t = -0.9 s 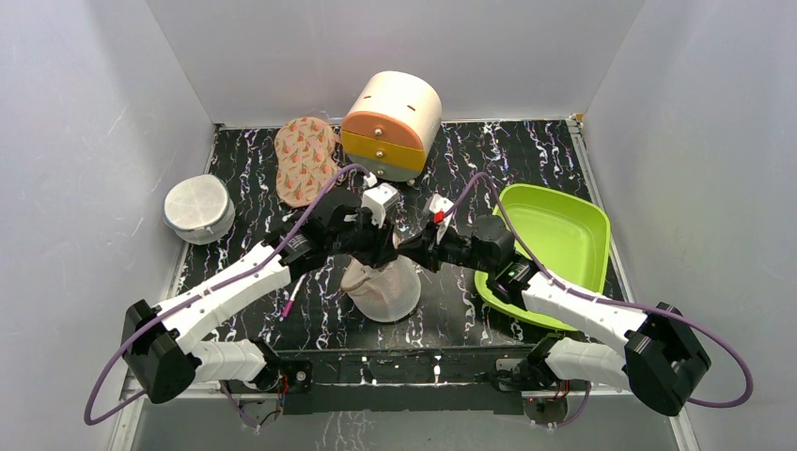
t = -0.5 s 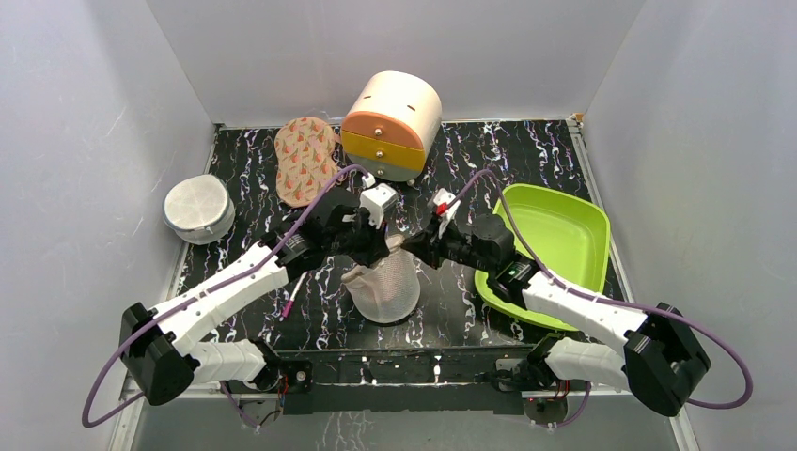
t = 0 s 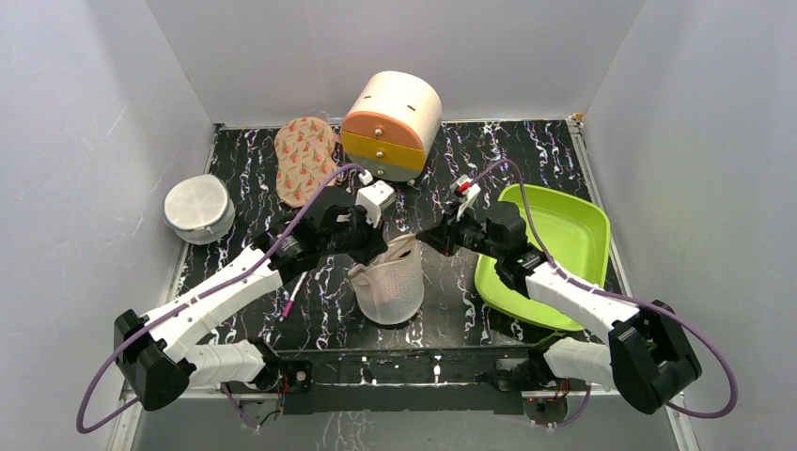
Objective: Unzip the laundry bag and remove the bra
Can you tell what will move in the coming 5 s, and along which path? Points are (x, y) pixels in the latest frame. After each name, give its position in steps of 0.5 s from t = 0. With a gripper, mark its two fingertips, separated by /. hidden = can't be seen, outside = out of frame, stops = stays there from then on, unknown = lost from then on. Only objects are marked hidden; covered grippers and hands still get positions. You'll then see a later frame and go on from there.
robot's right gripper: (417, 234)/(417, 234) (406, 245)/(406, 245) (400, 247)/(400, 247) (400, 246)/(400, 246) (402, 242)/(402, 242) (420, 226)/(420, 226) (411, 237)/(411, 237) (402, 243)/(402, 243) (411, 232)/(411, 232) (417, 231)/(417, 231) (405, 238)/(405, 238)

